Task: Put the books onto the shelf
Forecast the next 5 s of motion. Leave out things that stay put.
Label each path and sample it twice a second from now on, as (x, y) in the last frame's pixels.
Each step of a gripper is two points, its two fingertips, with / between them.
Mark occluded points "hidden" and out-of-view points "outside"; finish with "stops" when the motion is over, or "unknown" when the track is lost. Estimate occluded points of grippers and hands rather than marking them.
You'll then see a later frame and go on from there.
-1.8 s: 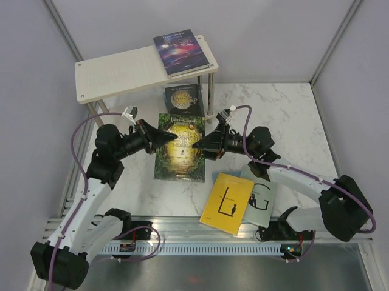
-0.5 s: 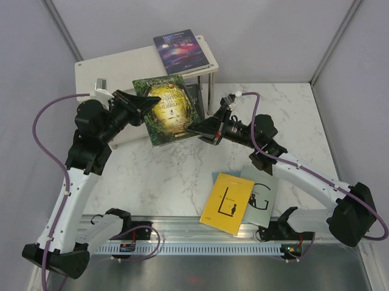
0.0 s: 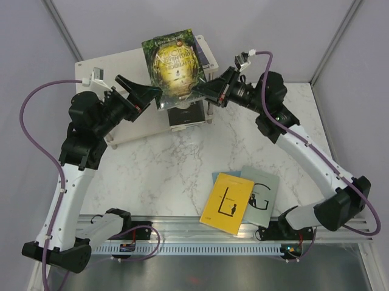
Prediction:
dark green illustrated book: (174, 69) (178, 41) (180, 46) (182, 51) stops
yellow book: (227, 203) (227, 203) (227, 203) (227, 203) (227, 203) (227, 203) (227, 203) (222, 199) (218, 189) (209, 168) (201, 146)
robot's left gripper: (149, 101)/(159, 88) (139, 110)/(150, 98) (137, 112)/(149, 101) (137, 113)/(149, 102) (142, 119)/(154, 108) (178, 162)/(191, 155) (197, 193)/(211, 190) (207, 198)/(218, 193) (209, 196)/(219, 190) (199, 169)/(202, 166) (193, 159)/(193, 158)
robot's right gripper: (193, 88)/(194, 89) (194, 55)/(194, 57) (193, 56)/(195, 62) (208, 58)/(210, 68) (226, 69)/(230, 82) (249, 145)/(262, 159) (247, 190)/(261, 204) (236, 191)/(240, 199) (228, 180)/(229, 182) (221, 152)/(222, 153) (214, 139)/(214, 141)

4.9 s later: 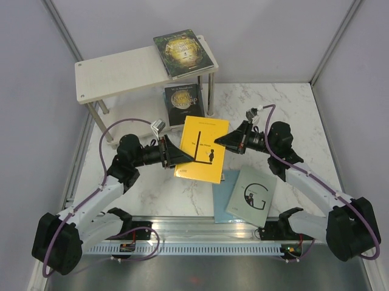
dark green illustrated book: (183, 53) (183, 53) (183, 53) (183, 53) (183, 53) (183, 53) (183, 53) (181, 54) (177, 54) (176, 54) (174, 54)
yellow book: (202, 149) (194, 126) (186, 103) (174, 90) (173, 51) (182, 40) (185, 50) (188, 50) (192, 51) (190, 52) (182, 52)
robot's left gripper: (193, 160)/(193, 158) (189, 139)/(189, 138) (180, 114)/(181, 113) (171, 106)/(172, 105) (160, 110)/(166, 102) (152, 117)/(160, 108) (151, 120)/(160, 112) (152, 118)/(162, 110) (156, 117)/(167, 108) stops
robot's right gripper: (215, 141)/(215, 142) (206, 128)/(206, 137) (205, 116)/(200, 125) (194, 106)/(193, 106) (193, 59)/(193, 60) (197, 53)/(197, 54) (201, 55)/(201, 56) (204, 39)/(208, 56) (223, 52)/(231, 67) (224, 53)/(228, 60) (209, 56)/(211, 59)

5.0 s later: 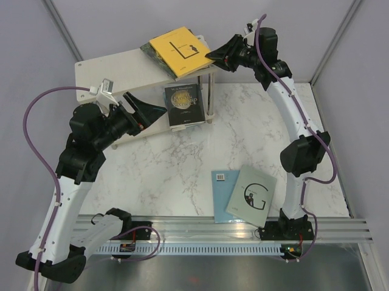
pale green book with letter G: (252, 195) (252, 195) (252, 195) (253, 195) (254, 194) (255, 194) (255, 193) (212, 146) (180, 117) (149, 90) (125, 72)
robot's left gripper: (154, 116)/(165, 108) (155, 116)/(166, 108) (184, 141)/(196, 138) (213, 190)/(227, 191) (226, 202)/(240, 203) (239, 203)/(246, 201) (240, 202)/(241, 202) (197, 160)/(198, 159) (157, 128)/(159, 128) (136, 99)/(138, 97) (111, 81)/(112, 79)
robot's right gripper: (207, 56)/(209, 60) (205, 48)/(213, 62) (251, 99)/(264, 114) (255, 173)/(269, 189) (254, 185)/(268, 200) (250, 182)/(257, 193) (248, 170)/(257, 185) (250, 141)/(260, 156) (247, 141)/(256, 155) (242, 140)/(251, 155) (231, 138)/(241, 152)

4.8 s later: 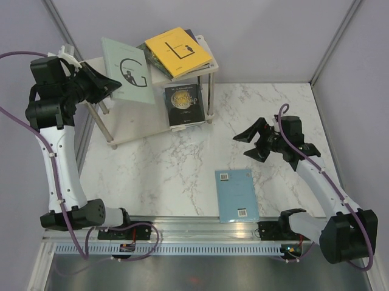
pale green book with letter G: (128, 72) (119, 73) (110, 74) (103, 75) stops
light blue book: (236, 195) (236, 195) (236, 195) (236, 195) (236, 195) (236, 195) (233, 196) (226, 197) (215, 195) (203, 185) (194, 170)
robot's left gripper: (118, 85)/(119, 83) (97, 75)/(98, 73) (87, 77)/(89, 75) (65, 94)/(74, 75) (118, 53)/(132, 45) (190, 187)/(204, 184) (203, 193)/(215, 187) (222, 195)/(232, 190) (213, 196)/(220, 193) (202, 180)/(208, 177) (188, 162)/(192, 157)
robot's right gripper: (235, 138)/(244, 152) (226, 136)/(236, 150) (223, 136)/(234, 149) (223, 134)/(233, 147) (227, 139)/(240, 151) (239, 156)/(255, 167) (241, 180)/(259, 191) (227, 186)/(240, 199) (224, 186)/(238, 199) (217, 163)/(229, 175) (204, 165)/(212, 176)

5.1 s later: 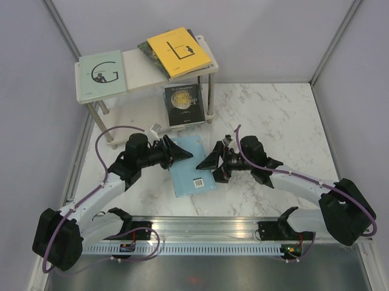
light blue book: (191, 166) (183, 152) (177, 131) (178, 123) (176, 120) (172, 126) (170, 127) (152, 111) (100, 69) (95, 64) (94, 66)
robot's left gripper: (188, 159)/(192, 154) (180, 147)/(182, 140) (170, 141)/(175, 130) (169, 138)/(170, 134) (167, 135)/(168, 133) (165, 141)/(166, 138) (165, 141)/(165, 141) (149, 127)/(150, 127) (106, 82)/(107, 82) (85, 59)/(86, 58) (90, 76)/(91, 74)
robot's right gripper: (197, 167)/(205, 178) (193, 159)/(193, 160) (189, 136)/(190, 137) (189, 132)/(189, 133) (187, 130)/(187, 133) (185, 134)/(185, 137) (184, 135)/(184, 137) (185, 134)/(186, 145) (186, 139)/(188, 151) stops

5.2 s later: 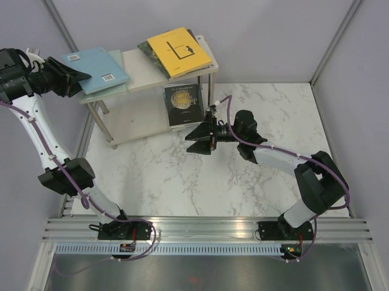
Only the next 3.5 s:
robot's left gripper: (88, 83)/(90, 76) (68, 91)/(77, 73) (54, 90)/(66, 72) (121, 141)/(137, 132) (123, 168)/(142, 163) (121, 143)/(140, 138) (124, 143)/(143, 140) (131, 140)/(149, 141)
robot's right gripper: (186, 138)/(187, 149) (186, 140)/(188, 152) (185, 140)/(190, 149) (192, 135)/(200, 139) (205, 142)/(218, 142) (215, 147)/(230, 148) (229, 145)/(249, 147) (253, 151)/(274, 150)

